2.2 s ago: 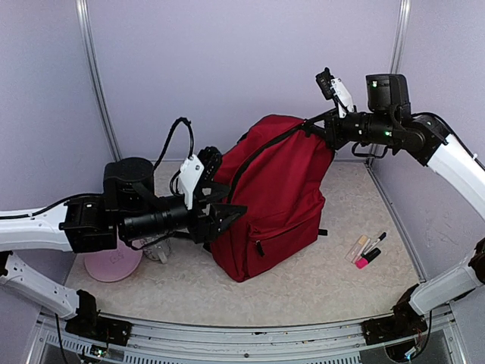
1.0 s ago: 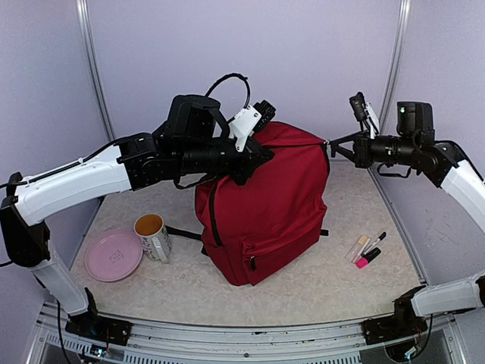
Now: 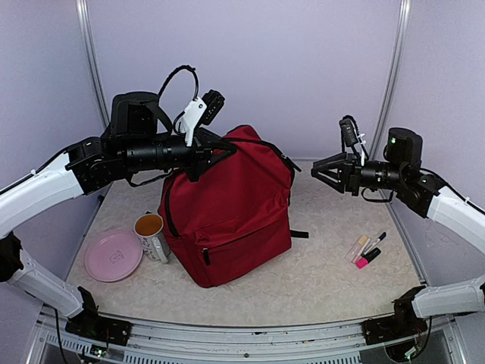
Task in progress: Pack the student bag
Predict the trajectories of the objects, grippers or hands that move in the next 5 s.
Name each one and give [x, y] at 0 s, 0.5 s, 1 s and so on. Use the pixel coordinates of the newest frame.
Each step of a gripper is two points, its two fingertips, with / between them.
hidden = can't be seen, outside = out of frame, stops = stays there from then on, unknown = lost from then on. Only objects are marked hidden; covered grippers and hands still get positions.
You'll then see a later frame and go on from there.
red backpack: [226, 207] [227, 208] [228, 208] [229, 208] [229, 208] [230, 208] [234, 209] [234, 210] [234, 210] [234, 211] [233, 214]
robot's left gripper: [235, 148]/[236, 149] [237, 149]/[238, 150] [241, 152]/[241, 153] [241, 152]/[241, 153] [238, 149]/[239, 150] [243, 144]/[244, 145] [260, 142]/[261, 143] [251, 141]/[251, 141] [251, 144]/[252, 145] [253, 149]/[254, 149] [250, 158]/[251, 159]
robot's right gripper: [312, 172]/[314, 166] [289, 167]/[291, 162] [291, 165]/[291, 165] [299, 169]/[299, 169] [306, 186]/[306, 186] [301, 204]/[301, 204] [291, 206]/[291, 206] [303, 208]/[304, 206] [321, 203]/[326, 201] [276, 220]/[295, 204] [275, 185]/[296, 164]

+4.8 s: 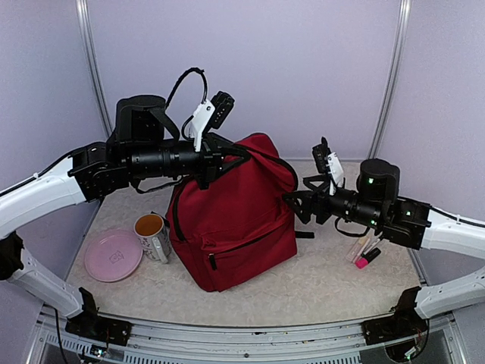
red backpack: [233, 213] [233, 215] [238, 209] [240, 206] [244, 205] stops
robot's left gripper: [249, 154]/[250, 155] [245, 158]/[250, 166] [189, 179]/[213, 202] [190, 197]/[202, 203] [211, 208]/[211, 209] stops
robot's right gripper: [282, 197]/[303, 181] [274, 178]/[275, 178] [285, 166]/[285, 166] [286, 164]/[286, 164] [294, 147]/[303, 145] [273, 228]/[283, 222] [224, 270]/[235, 261] [226, 245]/[226, 245] [291, 221]/[291, 221] [314, 208]/[314, 208] [340, 209]/[353, 211]

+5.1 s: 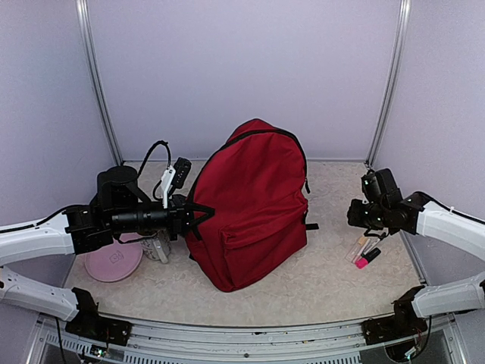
pale yellow highlighter: [358, 249] [358, 249] [358, 249] [358, 249] [354, 246] [345, 239] [334, 231] [308, 227] [281, 232] [268, 225] hidden
robot's right gripper: [349, 214]/[357, 215] [351, 239]/[360, 241] [343, 240]/[351, 242] [354, 235]/[363, 238] [350, 243]/[359, 246] [340, 236]/[345, 236] [331, 237]/[336, 236] [300, 233]/[304, 230] [266, 247]/[268, 241] [244, 221]/[246, 213] [243, 210]/[242, 202]

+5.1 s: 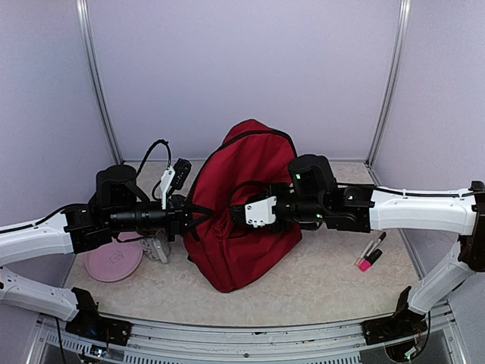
pale yellow highlighter: hidden hidden hidden [273, 224] [273, 224] [264, 229] [258, 239] [269, 246] [294, 263] hidden hidden
robot's right gripper: [244, 211]/[244, 204] [249, 219]/[248, 212] [256, 225]/[255, 217] [268, 232]/[265, 226] [270, 224]/[267, 218] [256, 228]/[251, 223] [255, 246]/[250, 241] [260, 237]/[254, 225] [252, 232]/[256, 215] [298, 255]/[321, 245] [289, 263]/[306, 251]

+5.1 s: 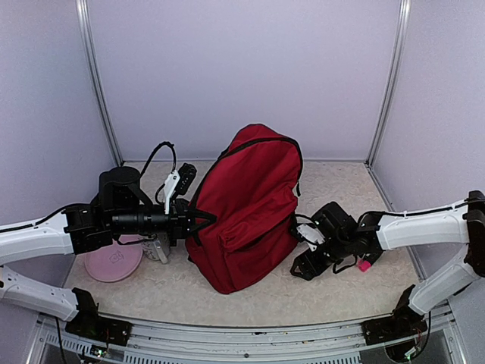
pale yellow highlighter: hidden hidden [304, 291] [298, 292] [280, 268] [273, 240] [276, 227] hidden hidden hidden hidden
robot's right gripper: [292, 272]/[307, 260] [284, 292]/[295, 280] [296, 294]/[303, 286] [295, 297]/[298, 293] [276, 277]/[278, 272] [263, 232]/[265, 226] [260, 221]/[262, 215] [249, 218]/[249, 211] [261, 240]/[261, 234] [260, 232]/[261, 211] [276, 222]/[285, 207]

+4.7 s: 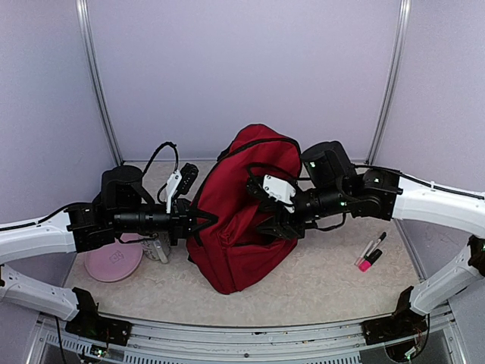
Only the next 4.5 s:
black highlighter with pink cap: [371, 260] [371, 260] [371, 260] [370, 260] [371, 260] [368, 260] [358, 257] [338, 252] [309, 238] [277, 237]
white pen with black cap: [371, 249] [371, 249] [371, 249] [370, 248] [369, 248] [365, 245] [358, 242] stops
robot's right gripper: [255, 229]/[259, 209] [311, 211]/[325, 205] [369, 241]/[383, 247] [369, 252]/[382, 260] [367, 256]/[379, 263] [368, 258]/[372, 261] [354, 258]/[359, 260] [336, 246]/[339, 248] [304, 241]/[306, 239] [270, 233]/[273, 228]

